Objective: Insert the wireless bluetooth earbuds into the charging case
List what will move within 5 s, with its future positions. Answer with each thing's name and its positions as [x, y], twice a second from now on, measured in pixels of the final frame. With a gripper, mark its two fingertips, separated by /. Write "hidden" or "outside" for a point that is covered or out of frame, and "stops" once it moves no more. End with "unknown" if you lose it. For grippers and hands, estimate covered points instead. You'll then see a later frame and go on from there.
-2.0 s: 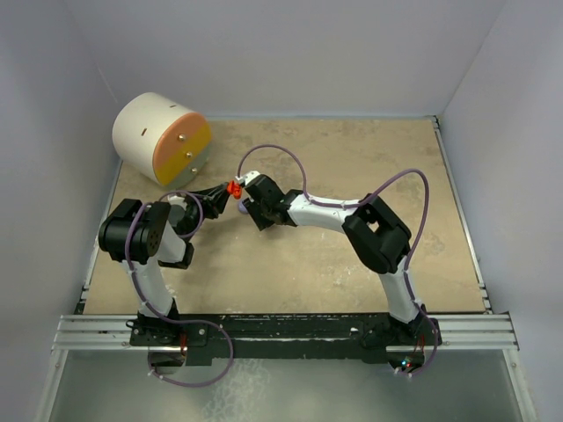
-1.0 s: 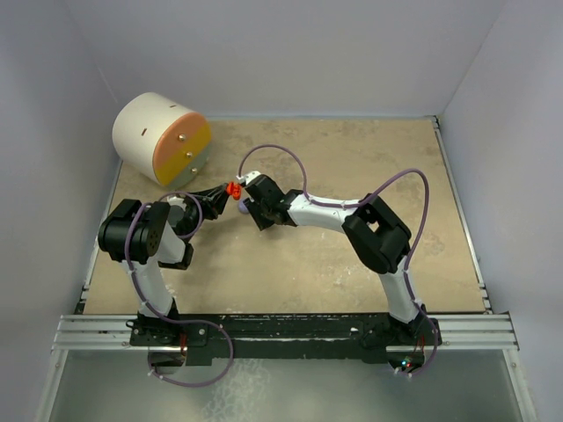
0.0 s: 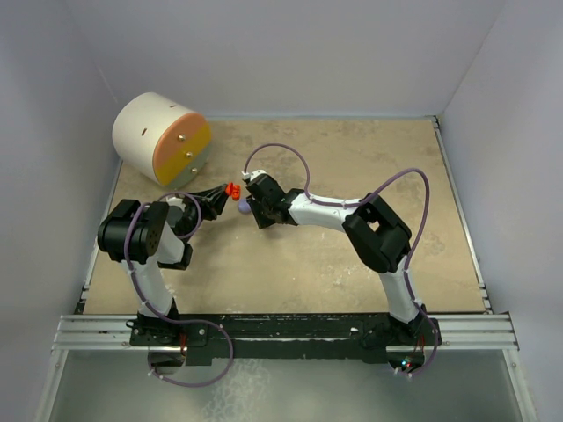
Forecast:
orange charging case: [232, 191] [232, 191] [232, 190] [231, 182] [235, 175] [253, 174] [257, 176] [261, 178] stops
robot's left gripper: [228, 189]/[226, 185] [228, 189]/[226, 185] [228, 189]/[226, 185] [225, 181]/[223, 178] [230, 173]/[229, 170] [252, 174]/[251, 170] [256, 175]/[254, 171] [259, 177]/[257, 173] stops
robot's right gripper: [259, 222]/[265, 219] [260, 221]/[264, 220] [260, 220]/[263, 219] [268, 211]/[271, 209] [274, 181]/[277, 180] [276, 152]/[279, 150] [274, 158]/[277, 156] [269, 163]/[272, 159] [264, 172]/[266, 169] stops

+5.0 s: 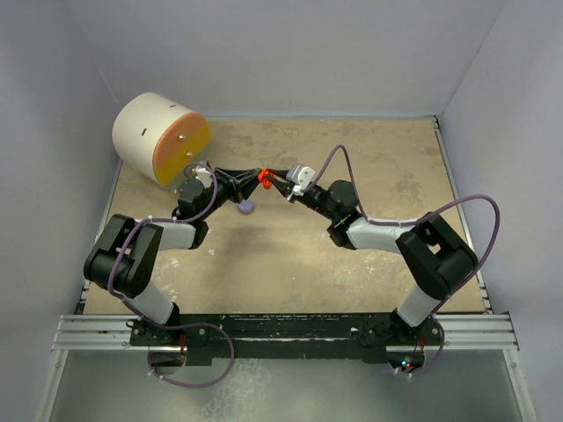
orange charging case: [265, 178] [265, 177] [265, 175] [265, 174] [265, 173] [267, 171] [269, 171] [269, 171] [273, 162] [285, 156] [287, 166]
robot's left gripper: [262, 175]/[261, 171] [262, 174]/[260, 170] [263, 174]/[261, 170] [263, 171]/[261, 167] [263, 171]/[261, 167] [264, 169]/[262, 165] [265, 170]/[263, 166] [265, 169]/[264, 165] [262, 152]/[261, 148] [285, 156]/[284, 152] [283, 167]/[281, 163]
robot's right gripper: [265, 173]/[267, 170] [266, 173]/[268, 170] [266, 172]/[268, 169] [265, 173]/[267, 170] [266, 173]/[268, 169] [265, 174]/[269, 167] [266, 168]/[277, 152] [279, 153]/[294, 143] [288, 170]/[315, 160] [278, 179]/[307, 170] [285, 173]/[315, 167]

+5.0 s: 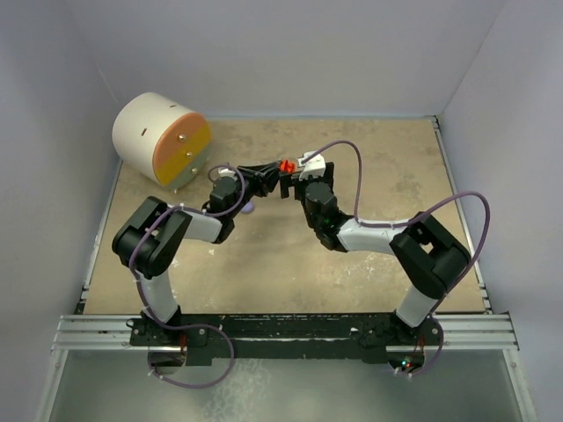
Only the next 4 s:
orange charging case: [287, 166] [288, 165] [287, 162] [284, 162] [292, 165] [295, 171] [298, 177] stops
robot's left gripper: [283, 167]/[281, 163] [282, 167]/[280, 163] [282, 167]/[281, 163] [279, 165]/[278, 161] [285, 164]/[286, 161] [290, 172]/[293, 169] [284, 177]/[294, 167] [253, 148]/[267, 137] [201, 200]/[217, 187]
robot's right gripper: [285, 173]/[315, 167] [290, 172]/[320, 168] [297, 170]/[328, 168] [306, 168]/[336, 170] [318, 158]/[349, 160] [318, 160]/[348, 161] [318, 160]/[347, 160] [320, 160]/[349, 161] [324, 167]/[352, 168]

